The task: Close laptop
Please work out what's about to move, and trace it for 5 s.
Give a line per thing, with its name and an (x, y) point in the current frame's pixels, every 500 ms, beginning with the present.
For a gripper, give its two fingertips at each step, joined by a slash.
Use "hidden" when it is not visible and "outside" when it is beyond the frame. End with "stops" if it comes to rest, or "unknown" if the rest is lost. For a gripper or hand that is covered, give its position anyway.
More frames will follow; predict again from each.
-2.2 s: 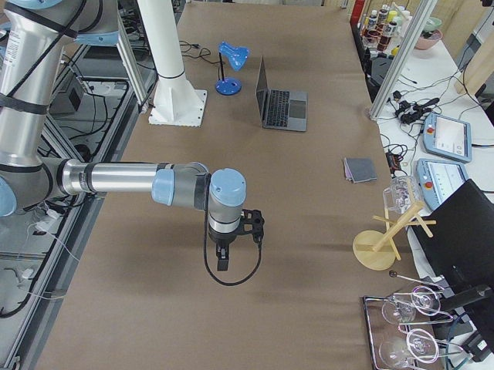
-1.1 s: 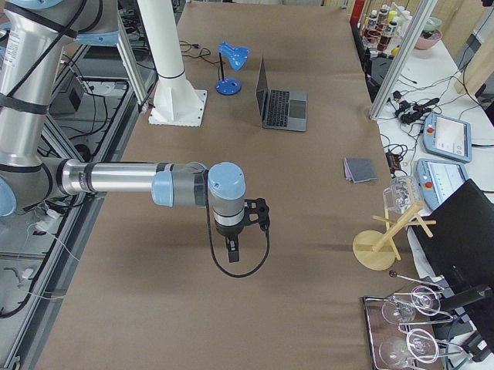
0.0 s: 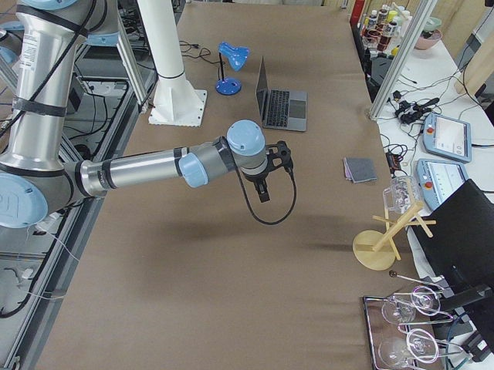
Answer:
robot's left gripper: outside (280, 5)/(273, 6) (272, 28)/(265, 27) (262, 50)/(257, 49) (255, 59)/(255, 58) (252, 65)/(252, 65) (253, 65)/(253, 65) (254, 64)/(254, 64) (260, 61)/(260, 61) (267, 62)/(267, 62) (275, 63)/(275, 63)
robot's right gripper: (257, 168)/(264, 192) (258, 146)/(260, 168) (247, 127)/(247, 145) (235, 115)/(235, 126) (236, 101)/(236, 101) (238, 92)/(238, 92) (241, 91)/(241, 91) (247, 89)/(247, 89) (253, 89)/(253, 89) (258, 94)/(258, 94) (270, 96)/(270, 96)

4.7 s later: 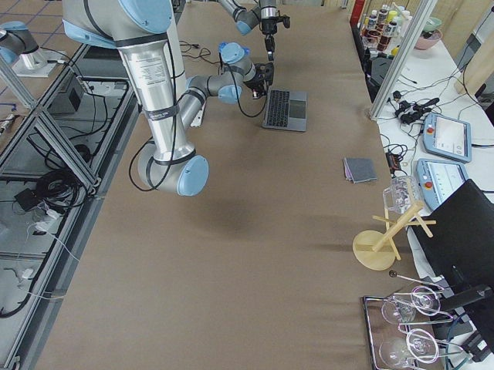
robot's left gripper: (270, 62)/(270, 62) (280, 65)/(280, 65) (294, 75)/(294, 75) (297, 85)/(297, 85) (297, 85)/(297, 85) (294, 80)/(294, 80) (293, 54)/(291, 57) (291, 23)/(286, 28) outside/(281, 1) outside outside
robot's right gripper: (263, 94)/(263, 94) (277, 98)/(277, 98) (288, 108)/(288, 108) (292, 117)/(292, 117) (291, 117)/(291, 117) (291, 113)/(291, 113) (290, 116)/(289, 124) (276, 134)/(276, 150) (261, 169)/(264, 188) (230, 211)/(232, 235) (224, 221)/(223, 245)

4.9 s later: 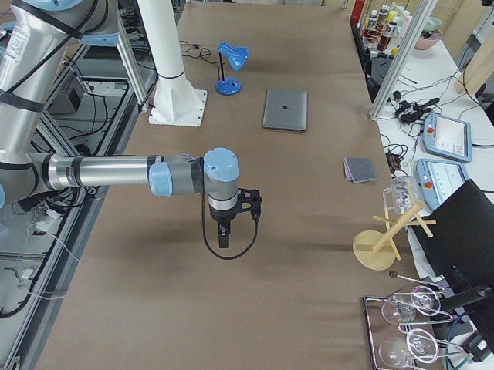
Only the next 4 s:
robot's right gripper: (224, 221)/(224, 246) (222, 220)/(221, 245) (219, 228)/(216, 254) stops

